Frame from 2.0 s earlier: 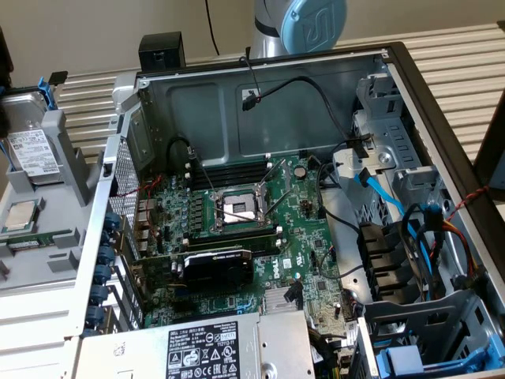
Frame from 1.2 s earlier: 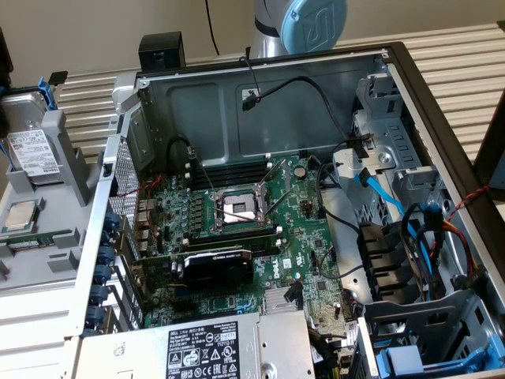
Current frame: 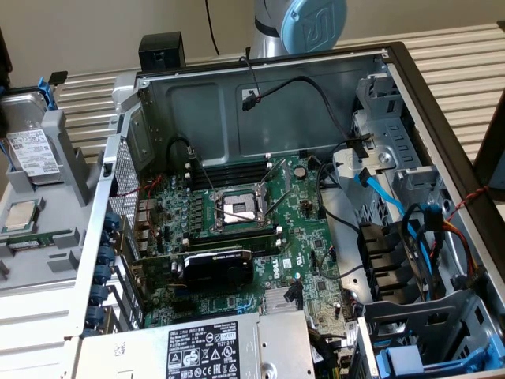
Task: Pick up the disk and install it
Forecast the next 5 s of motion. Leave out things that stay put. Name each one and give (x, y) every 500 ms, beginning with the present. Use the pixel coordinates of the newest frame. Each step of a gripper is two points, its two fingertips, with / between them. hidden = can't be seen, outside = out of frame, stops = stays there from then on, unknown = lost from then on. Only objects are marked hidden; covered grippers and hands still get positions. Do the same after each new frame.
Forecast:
black robot gripper: (3, 136)/(10, 111) (4, 134)/(10, 115) (5, 132)/(8, 121) (4, 132)/(7, 121) (4, 133)/(7, 122) stops

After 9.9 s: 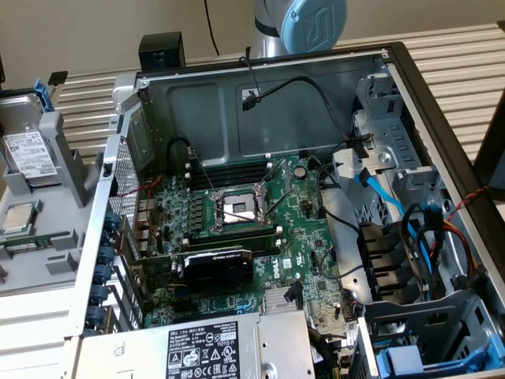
hard disk in blue caddy: (26, 138) (25, 137) (23, 136) (22, 135) (21, 134) (20, 132) (19, 130) (18, 129) (18, 128) (17, 126) (16, 123)

